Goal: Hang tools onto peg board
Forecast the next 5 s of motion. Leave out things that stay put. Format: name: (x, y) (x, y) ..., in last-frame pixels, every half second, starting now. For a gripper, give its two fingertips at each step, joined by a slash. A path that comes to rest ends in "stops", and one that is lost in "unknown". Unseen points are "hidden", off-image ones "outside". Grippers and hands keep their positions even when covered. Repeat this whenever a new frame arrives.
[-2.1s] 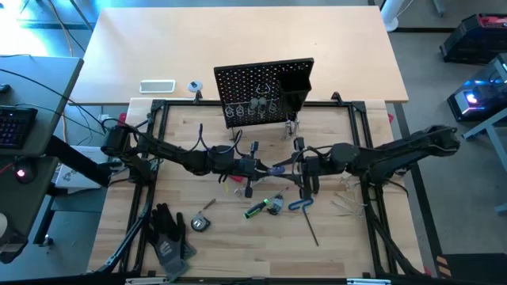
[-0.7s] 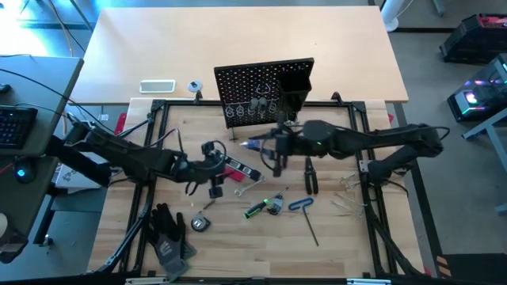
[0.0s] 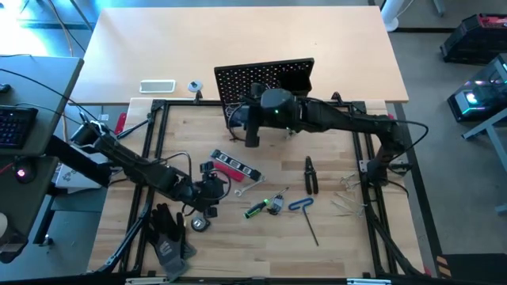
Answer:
robot's left gripper: (227, 183)/(228, 192) (226, 189)/(226, 198) (224, 194)/(224, 204) stops
robot's right gripper: (232, 115)/(233, 110) (233, 104)/(234, 99) (232, 104)/(233, 99) (231, 106)/(232, 101) (232, 106)/(233, 101) (232, 102)/(233, 97) (232, 101)/(233, 96) (234, 98)/(236, 93) (234, 99)/(236, 95) (233, 103)/(234, 98) (232, 103)/(234, 98)

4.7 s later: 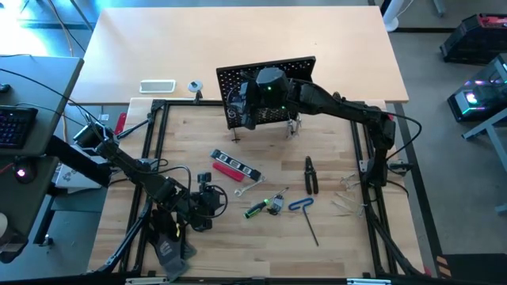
robot's left gripper: (224, 195)/(224, 204) (224, 195)/(224, 204) (224, 195)/(224, 204) (224, 195)/(224, 204) (224, 195)/(224, 204) (224, 195)/(224, 204) (226, 202)/(226, 210) (230, 206)/(229, 214) (237, 212)/(236, 220) (241, 210)/(241, 219) (241, 209)/(241, 217)
robot's right gripper: (232, 103)/(233, 98) (232, 104)/(233, 99) (234, 108)/(235, 102) (236, 110)/(236, 104) (234, 111)/(236, 101) (231, 112)/(233, 99) (243, 131)/(242, 117) (268, 198)/(262, 187) (263, 218)/(257, 209) (260, 216)/(254, 207) (259, 213)/(255, 206)

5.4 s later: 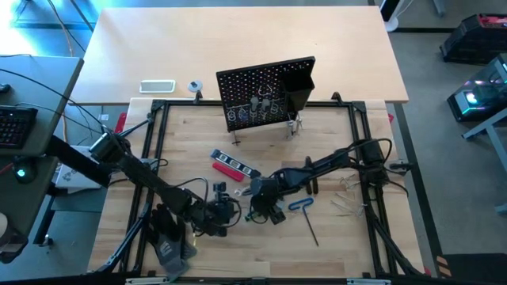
green and black screwdriver: (264, 204) (260, 204) (265, 186) (272, 173) (271, 163) (267, 150) (259, 149) (257, 149) (255, 148) (245, 144) (234, 129)
robot's left gripper: (239, 202)/(239, 211) (236, 191)/(236, 200) (241, 182)/(242, 191) (254, 172)/(253, 182) (260, 158)/(259, 169) (257, 147)/(257, 160) (254, 146)/(254, 165) (252, 142)/(253, 159) (253, 147)/(253, 156) (249, 145)/(249, 154) (230, 119)/(232, 127)
robot's right gripper: (258, 215)/(256, 210) (256, 209)/(253, 204) (262, 189)/(259, 182) (274, 173)/(272, 166) (272, 166)/(270, 159) (269, 154)/(267, 146) (257, 152)/(256, 144) (255, 152)/(254, 144) (253, 152)/(252, 144) (256, 145)/(256, 130) (276, 144)/(277, 130)

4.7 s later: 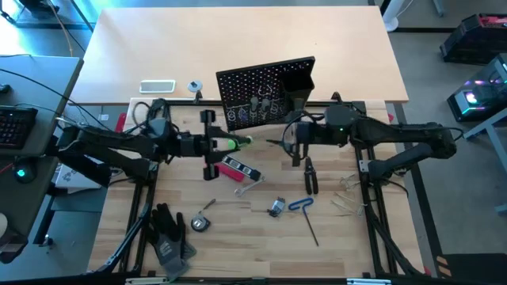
green and black screwdriver: (240, 142) (231, 120) (232, 115) (234, 109) (234, 102) (232, 106) (231, 113) stops
robot's left gripper: (240, 139)/(240, 148) (231, 110)/(234, 118) (234, 103)/(237, 110) (235, 99)/(239, 106) (234, 92)/(238, 97) (233, 93)/(238, 100) (230, 96)/(237, 106) (224, 116)/(228, 127) (229, 151)/(231, 164) (231, 168)/(232, 180) (232, 176)/(233, 187)
robot's right gripper: (266, 139)/(267, 124) (279, 148)/(279, 135) (281, 155)/(280, 142) (281, 156)/(280, 142) (282, 159)/(281, 146) (284, 159)/(283, 146) (288, 160)/(288, 147) (295, 162)/(295, 150) (302, 175)/(301, 163) (300, 189)/(299, 177) (284, 186)/(284, 175)

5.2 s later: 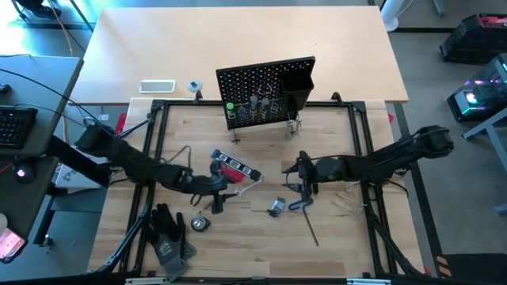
silver wrench: (250, 186) (250, 186) (253, 185) (257, 188) (264, 187) (264, 186) (264, 180) (264, 179) (264, 179) (264, 179) hidden
robot's left gripper: (237, 183)/(237, 194) (238, 188)/(239, 197) (238, 190)/(239, 193) (240, 190)/(240, 193) (241, 191)/(242, 193) (245, 191)/(245, 194) (252, 187)/(252, 190) (257, 181)/(256, 189) (260, 173)/(258, 183) (262, 176)/(260, 185) (261, 178)/(259, 184)
robot's right gripper: (281, 184)/(281, 173) (268, 181)/(268, 171) (263, 184)/(263, 177) (266, 188)/(266, 187) (273, 184)/(273, 184) (280, 184)/(280, 184) stops

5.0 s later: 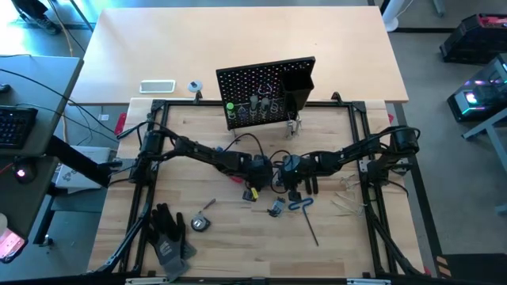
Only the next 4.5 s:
silver wrench: hidden hidden (269, 171) (270, 164) (280, 150) (288, 151) (294, 173) stops
robot's left gripper: (261, 178)/(259, 184) (258, 177)/(258, 179) (259, 171)/(259, 172) (265, 163)/(265, 163) (273, 149)/(273, 149) (285, 150)/(285, 150) (292, 175)/(292, 175) (292, 178)/(292, 178) stops
robot's right gripper: (279, 187)/(279, 187) (278, 187)/(278, 187) (284, 181)/(284, 181) (296, 179)/(296, 179) (302, 161)/(305, 154) (299, 159)/(301, 153) (305, 179)/(305, 172) (307, 184)/(307, 177) (292, 184)/(292, 176) (290, 179)/(290, 174)

